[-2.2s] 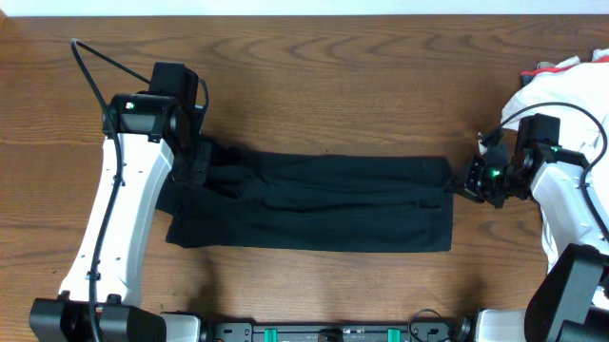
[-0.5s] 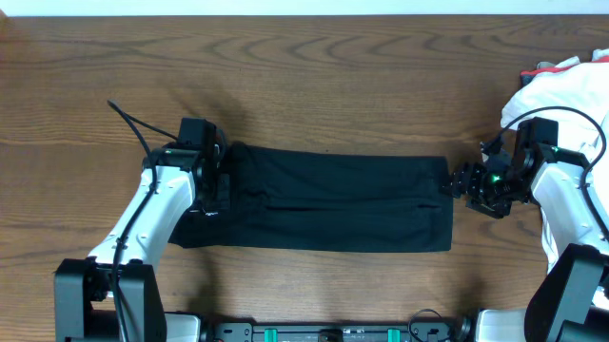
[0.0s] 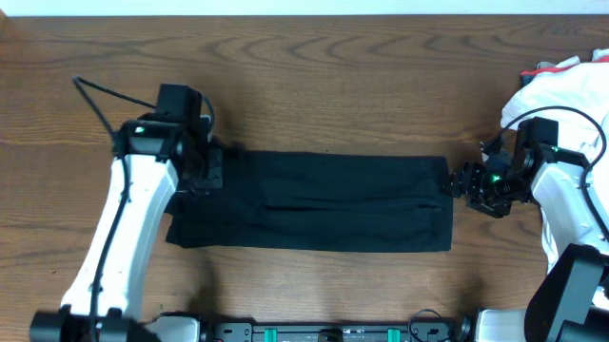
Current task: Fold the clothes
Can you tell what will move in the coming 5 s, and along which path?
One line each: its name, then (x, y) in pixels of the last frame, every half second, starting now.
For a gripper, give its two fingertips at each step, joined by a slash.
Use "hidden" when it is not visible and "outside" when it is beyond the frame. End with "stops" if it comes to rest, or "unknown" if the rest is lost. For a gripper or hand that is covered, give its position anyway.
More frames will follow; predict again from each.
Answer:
robot's left gripper: (206, 179)/(207, 179) (199, 197)/(215, 196) (188, 146)/(214, 145) (210, 150)/(230, 150) (224, 154)/(228, 154) (195, 144)/(196, 144) (181, 134)/(204, 132) (207, 139)/(208, 139) (172, 145)/(178, 144) (160, 146)/(178, 141) (176, 144)/(203, 136)

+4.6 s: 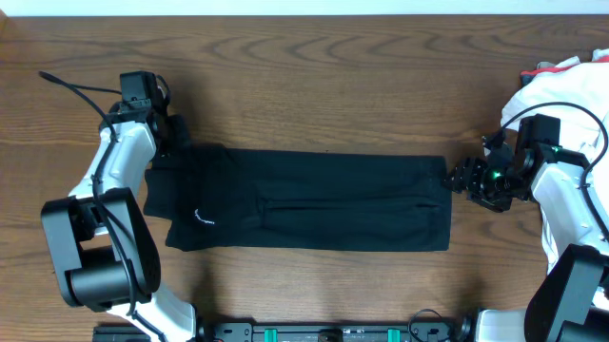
robot's left gripper: (160, 144)/(183, 138) (182, 144)/(207, 135) (186, 147)/(209, 137) (199, 139)/(223, 130) (214, 144)/(216, 143) (189, 138)/(189, 137) (168, 155)/(182, 148) (153, 155)/(180, 144) (138, 156)/(177, 140) stops
robot's right gripper: (443, 182)/(467, 195) (443, 180)/(467, 193) (443, 180)/(467, 193) (443, 181)/(467, 193) (443, 182)/(467, 194) (443, 183)/(467, 196) (443, 182)/(468, 195) (452, 184)/(483, 201) (434, 180)/(461, 193) (413, 192)/(433, 200) (441, 196)/(467, 207)

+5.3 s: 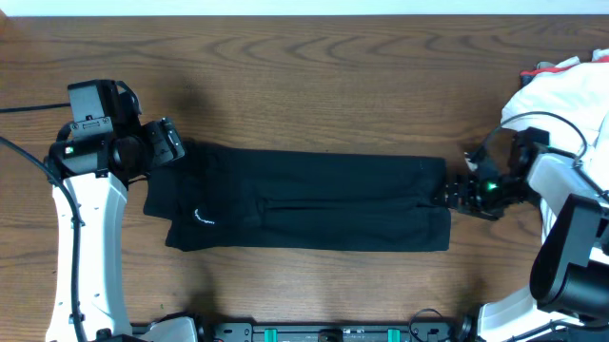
black shirt with white logo: (296, 199) (296, 199) (296, 199) (296, 199) (296, 199) (303, 199) (336, 196) (343, 196) (343, 196) (341, 196) (317, 196)
robot's right gripper: (433, 200)/(458, 210) (424, 200)/(442, 205) (433, 206)/(437, 208) (430, 198)/(449, 203) (425, 201)/(437, 205) (430, 207)/(430, 207) (483, 187)/(483, 187) (482, 194)/(482, 194) (482, 195)/(482, 195) (466, 185)/(466, 185) (406, 175)/(406, 175)

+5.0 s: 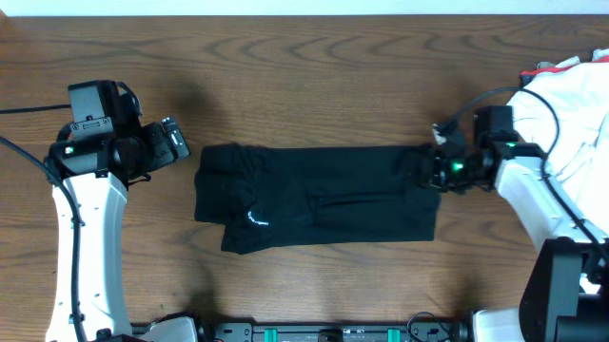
black shirt with white logo: (317, 196) (303, 196) stops
robot's right gripper: (406, 175)/(406, 175) (363, 171)/(363, 171) (352, 180)/(352, 180) (343, 185)/(355, 186) (375, 196)/(375, 196) (326, 203)/(326, 203) (374, 198)/(374, 198) (323, 208)/(323, 208) (360, 181)/(360, 181) (354, 165)/(354, 165) (332, 136)/(332, 136)

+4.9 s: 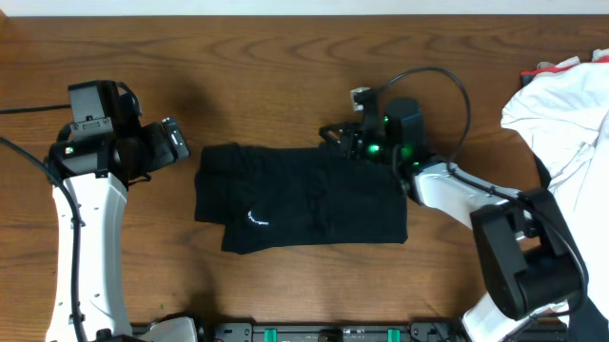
black shirt with white logo: (301, 196) (301, 196) (301, 196) (301, 196) (304, 196) (309, 196) (311, 196) (310, 197) (307, 202) (305, 206) (320, 202)
robot's left gripper: (135, 159)/(181, 140) (135, 159)/(181, 140) (145, 170)/(186, 143) (184, 202)/(223, 180) (203, 202)/(240, 189) (220, 194)/(254, 186) (219, 193)/(248, 179) (231, 189)/(259, 179) (243, 185)/(245, 185) (228, 200)/(229, 199) (275, 185)/(276, 184)
robot's right gripper: (324, 132)/(325, 132) (376, 167)/(378, 168) (396, 161)/(411, 166) (398, 169)/(413, 173) (398, 171)/(413, 175) stops

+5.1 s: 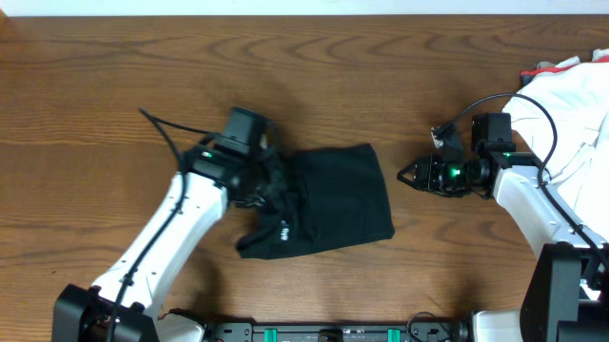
black shirt with white logo: (322, 201) (339, 196) (350, 195) (362, 195) (372, 196) (372, 196) (369, 195) (365, 193) (365, 193) (367, 193) (371, 192)
robot's left gripper: (283, 184)/(284, 184) (325, 158)/(326, 157) (362, 165)/(363, 165) (380, 172)/(386, 170) (363, 191)/(389, 182) (311, 182)/(344, 174) (330, 184)/(338, 184) (293, 165)/(298, 164) (281, 172)/(290, 170) (274, 171)/(284, 169) (270, 170)/(285, 167)
robot's right gripper: (400, 176)/(413, 180) (408, 180)/(422, 185) (408, 181)/(423, 186) (408, 182)/(424, 187) (414, 185)/(433, 191) (416, 188)/(436, 194) (416, 186)/(436, 192) (412, 181)/(429, 186) (362, 161)/(364, 160) (396, 198)/(396, 198) (419, 177)/(425, 177)

